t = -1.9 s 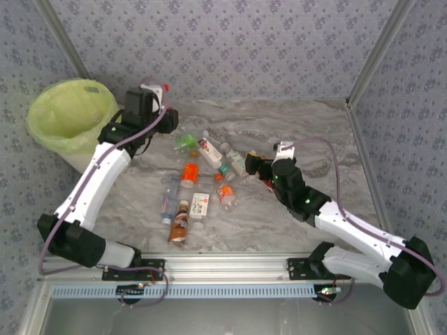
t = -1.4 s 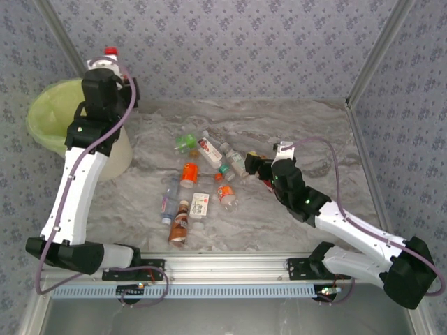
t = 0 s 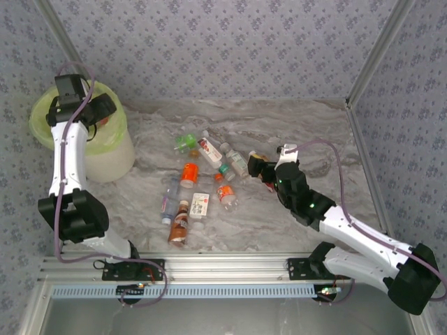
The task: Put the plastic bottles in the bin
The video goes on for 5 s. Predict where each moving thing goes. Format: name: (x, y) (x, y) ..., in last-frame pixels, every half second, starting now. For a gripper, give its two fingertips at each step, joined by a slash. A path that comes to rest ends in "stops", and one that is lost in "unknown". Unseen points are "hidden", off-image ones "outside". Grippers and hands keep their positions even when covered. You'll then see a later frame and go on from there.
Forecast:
clear bluish water bottle: (170, 200) (170, 200) (170, 200) (170, 200) (170, 200) (170, 200) (170, 200) (170, 200) (168, 199) (163, 185) (162, 152)
robot's left gripper: (89, 117)/(108, 105) (92, 113)/(113, 100) (115, 111)/(136, 98) (157, 140)/(179, 136) (160, 178)/(185, 175) (157, 199)/(180, 197) (158, 202)/(179, 199) (161, 202)/(177, 200) (161, 200)/(173, 199) (156, 183)/(167, 181) (162, 149)/(172, 147)
robot's right gripper: (255, 155)/(280, 157) (256, 156)/(282, 158) (257, 156)/(282, 159) (254, 162)/(279, 164) (240, 171)/(264, 167) (236, 174)/(259, 168) (235, 175)/(258, 168) (232, 173)/(255, 166) (228, 171)/(251, 165) (225, 170)/(249, 163) (224, 169)/(247, 162)

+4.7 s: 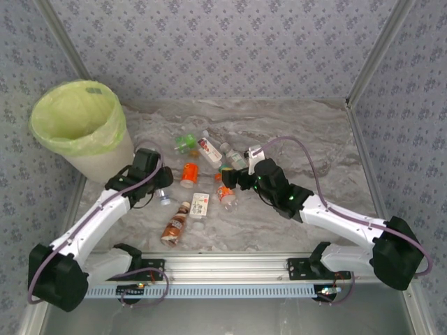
clear bluish water bottle: (161, 179) (163, 139) (145, 100) (98, 94) hidden hidden hidden hidden hidden hidden hidden
robot's left gripper: (157, 177)/(167, 174) (161, 135)/(172, 134) (144, 94)/(157, 94) (79, 92)/(92, 87) (45, 118)/(56, 110) (52, 133)/(68, 119) (56, 129)/(79, 109) (96, 115)/(114, 98) (121, 112)/(139, 103) (126, 121)/(145, 116) (127, 123)/(145, 117)
robot's right gripper: (225, 169)/(248, 162) (224, 169)/(247, 162) (224, 168)/(248, 161) (225, 167)/(249, 160) (225, 168)/(248, 160) (220, 168)/(244, 160) (223, 169)/(247, 161) (241, 167)/(266, 163) (267, 176)/(291, 174) (264, 185)/(285, 179) (268, 187)/(281, 183)

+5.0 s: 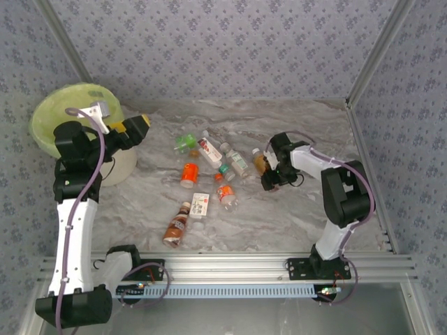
gold and red labelled bottle: (265, 170) (265, 156) (246, 148) (225, 145) (218, 145) (214, 146) (199, 141) (159, 121) (125, 120) (94, 124) (77, 126)
robot's left gripper: (127, 123)/(145, 117) (147, 122)/(164, 118) (176, 125)/(191, 119) (204, 117)/(219, 113) (211, 119)/(218, 118) (211, 120)/(217, 119) (193, 116)/(200, 116) (141, 98)/(149, 96) (75, 69)/(83, 65) (23, 86)/(30, 78) (40, 125)/(53, 100)
robot's right gripper: (268, 187)/(281, 183) (271, 177)/(284, 173) (248, 168)/(260, 163) (223, 166)/(234, 159) (217, 166)/(227, 159) (214, 167)/(229, 156) (233, 159)/(257, 149) (266, 150)/(293, 154) (271, 153)/(298, 158) stops

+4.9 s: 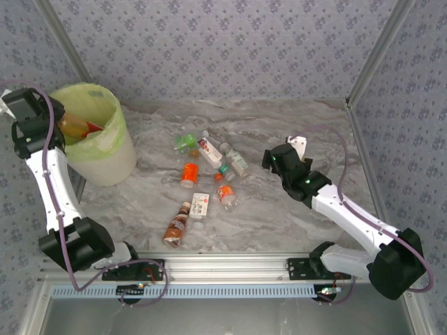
gold and red labelled bottle: (75, 126) (80, 125) (85, 124) stops
brown coffee bottle: (176, 225) (176, 225) (176, 225) (176, 225) (176, 225) (176, 225) (177, 222) (177, 207) (176, 175) (175, 135) (148, 99)
robot's left gripper: (39, 117)/(47, 103) (50, 122)/(65, 97) (96, 103)/(118, 86) (143, 133)/(168, 126) (164, 190)/(190, 189) (161, 229)/(187, 230) (167, 233)/(185, 235) (169, 223)/(183, 224) (168, 191)/(182, 189) (174, 145)/(187, 142) (149, 109)/(163, 106)
robot's right gripper: (272, 153)/(299, 159) (272, 153)/(298, 159) (262, 154)/(288, 158) (245, 157)/(270, 155) (244, 157)/(269, 154) (243, 158)/(267, 156) (243, 158)/(268, 156) (243, 158)/(268, 156) (241, 155)/(265, 153) (238, 150)/(262, 148) (238, 150)/(262, 148)

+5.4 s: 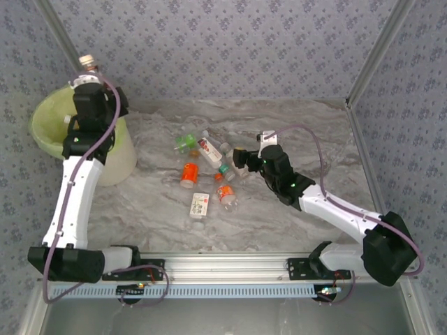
brown coffee bottle: (98, 82) (78, 94) (98, 120) (100, 122) hidden hidden hidden hidden (101, 126) stops
clear bottle with pale green label: (236, 161) (236, 161) (236, 161) (236, 161) (236, 161) (237, 161) (239, 158) (242, 154) (235, 145) (222, 144) (214, 144)
robot's left gripper: (101, 99)/(115, 92) (83, 110)/(95, 101) (83, 118)/(102, 101) (95, 111)/(114, 92) (107, 115)/(124, 99) (109, 122)/(126, 107) (110, 124)/(127, 108) (118, 123)/(134, 108) (161, 121)/(178, 111) (197, 124)/(213, 117) (208, 124)/(217, 122)
robot's right gripper: (238, 149)/(263, 147) (239, 150)/(264, 148) (243, 151)/(268, 149) (247, 158)/(272, 156) (239, 169)/(259, 164) (235, 169)/(251, 162) (238, 169)/(252, 164) (242, 169)/(254, 165) (234, 156)/(246, 152) (216, 159)/(226, 153) (207, 160)/(217, 154)

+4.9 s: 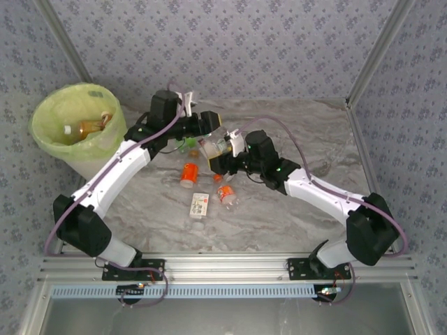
clear bottle with pale green label: (215, 144) (212, 144) (194, 137) (156, 117) hidden hidden hidden hidden hidden (80, 131) (80, 131)
robot's left gripper: (208, 124)/(219, 121) (207, 124)/(215, 122) (191, 116)/(199, 114) (146, 91)/(157, 90) (78, 70)/(92, 66) (42, 79)/(55, 75) (42, 93)/(59, 90) (62, 87)/(94, 83) (95, 90)/(123, 80) (141, 110)/(161, 100) (141, 123)/(161, 113)
robot's right gripper: (209, 160)/(218, 154) (204, 160)/(218, 152) (223, 150)/(246, 143) (246, 147)/(271, 148) (249, 146)/(275, 147) (250, 145)/(276, 147) (249, 146)/(275, 148) (250, 149)/(275, 150) (247, 156)/(272, 156) (232, 166)/(254, 162) (216, 165)/(233, 160)

